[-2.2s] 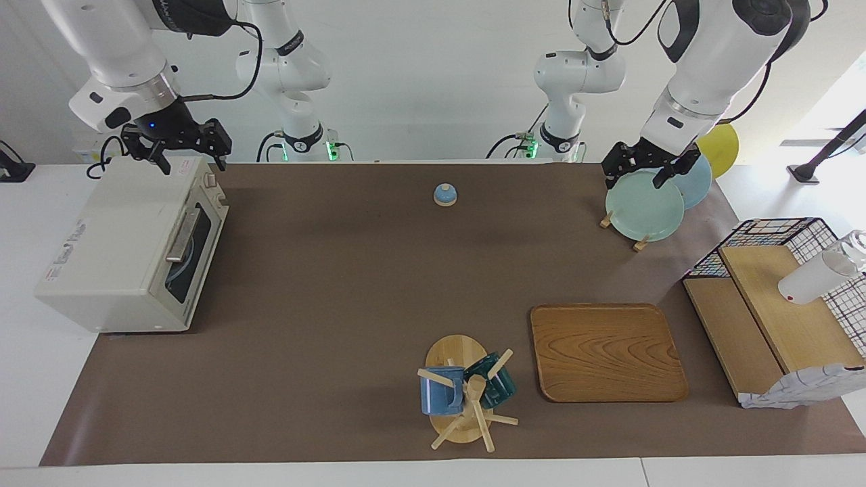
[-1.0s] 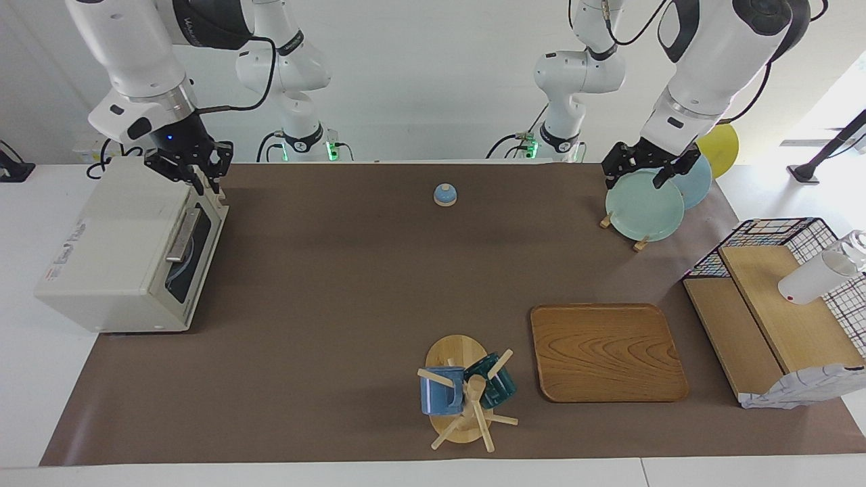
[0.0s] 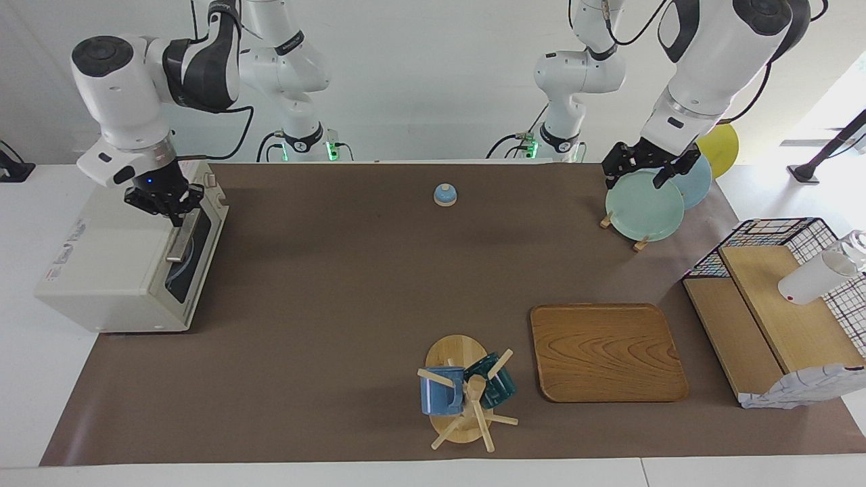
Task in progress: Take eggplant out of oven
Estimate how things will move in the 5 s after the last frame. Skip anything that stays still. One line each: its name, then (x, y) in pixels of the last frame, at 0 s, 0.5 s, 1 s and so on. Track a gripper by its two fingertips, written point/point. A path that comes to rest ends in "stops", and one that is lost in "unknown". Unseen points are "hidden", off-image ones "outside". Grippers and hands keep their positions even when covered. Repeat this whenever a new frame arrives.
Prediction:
toaster oven door: (189, 258) (189, 258) (189, 258) (189, 258) (189, 258) (190, 258) (192, 258) (200, 259) (219, 263) (231, 270) (235, 273)
light blue plate: (171, 254) (171, 254) (171, 254) (171, 254) (171, 254) (171, 254) (171, 254) (171, 254) (176, 255) (184, 256) (190, 258)
robot's right gripper: (177, 223)/(177, 223) (187, 230)/(188, 230) (198, 239)/(198, 239) (204, 238)/(204, 238) (189, 231)/(190, 231) (188, 231)/(188, 231) (193, 233)/(193, 233) (210, 237)/(210, 237) (254, 257)/(254, 257) (272, 273)/(272, 273) (277, 274)/(278, 274)

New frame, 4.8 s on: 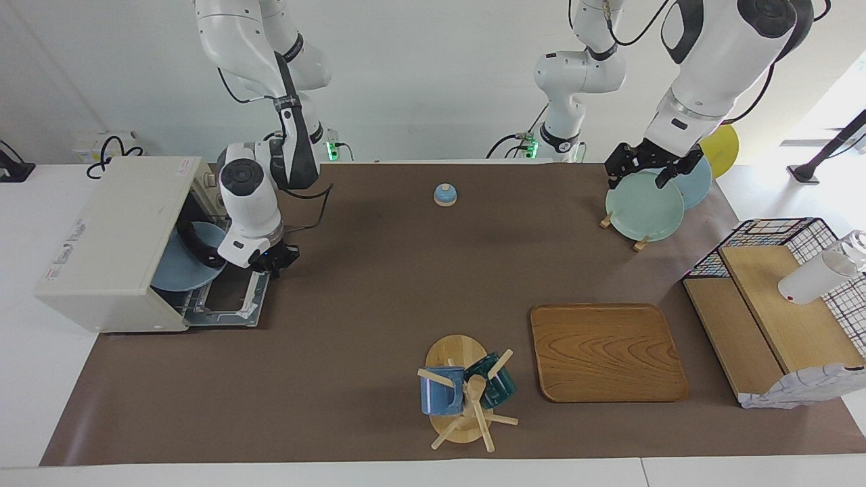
light blue plate: (188, 257) (192, 258) (193, 258) (193, 258) (195, 258) (226, 255) (297, 246) (376, 248) (428, 258) (432, 261) (434, 262)
dark purple eggplant: (199, 248) (203, 249) (204, 250) (204, 251) (206, 251) (236, 248) (303, 242) (379, 245) (429, 254) (432, 257) (434, 260)
robot's left gripper: (615, 186)/(658, 184) (615, 186)/(658, 184) (615, 186)/(659, 184) (615, 186)/(659, 184) (615, 186)/(659, 184) (615, 186)/(659, 184) (619, 191)/(663, 189) (625, 193)/(668, 189) (630, 194)/(673, 190) (621, 207)/(663, 204) (562, 214)/(601, 207)
robot's right gripper: (275, 276)/(275, 276) (255, 259)/(271, 257) (226, 248)/(240, 248) (226, 251)/(240, 249) (230, 251)/(231, 251) (264, 239)/(265, 239) (354, 231)/(355, 231) (451, 233)/(452, 233) (464, 253)/(465, 253) (453, 245)/(462, 245) (342, 254)/(342, 254)

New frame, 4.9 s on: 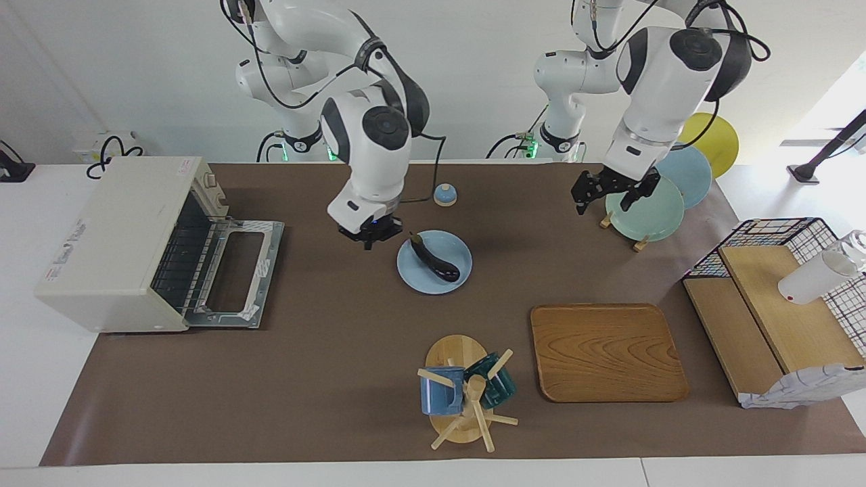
toaster oven door: (235, 273) (235, 273) (235, 273) (235, 273) (234, 272) (219, 265) (198, 259) (192, 258) stops
dark purple eggplant: (434, 260) (434, 260) (436, 260) (437, 261) (439, 262) (448, 262) (471, 265) (505, 275) (609, 315) (615, 342) (621, 367)
robot's left gripper: (581, 213)/(621, 208) (497, 229)/(530, 218) (430, 252)/(458, 237) (420, 262)/(445, 246) (421, 265)/(441, 252) (430, 267)/(439, 262) (450, 263)/(459, 257) (524, 285)/(534, 280) (593, 305)/(605, 302) (604, 353)/(617, 351) (607, 355)/(620, 353)
robot's right gripper: (366, 248)/(366, 248) (308, 265)/(309, 265) (288, 270)/(289, 270) (276, 270)/(277, 270) (276, 269)/(276, 269) (250, 257)/(250, 257) (204, 239)/(204, 239) (194, 213)/(194, 213) (214, 199)/(217, 199) (195, 200)/(231, 196) (187, 197)/(237, 191)

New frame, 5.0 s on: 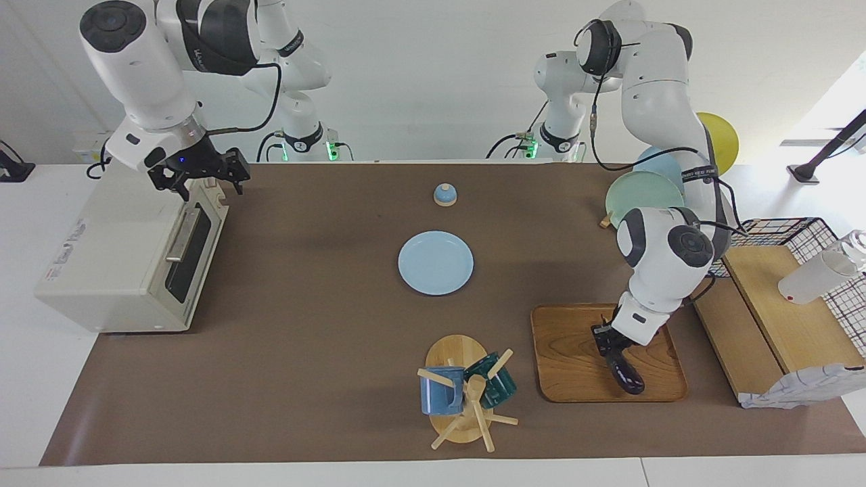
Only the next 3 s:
dark purple eggplant: (621, 368) (612, 358) (609, 356) stops
robot's left gripper: (607, 354)/(619, 353) (598, 345)/(610, 344) (592, 343)/(628, 339) (626, 295)/(667, 290) (642, 198)/(686, 193) (628, 187)/(670, 182) (628, 188)/(671, 183)

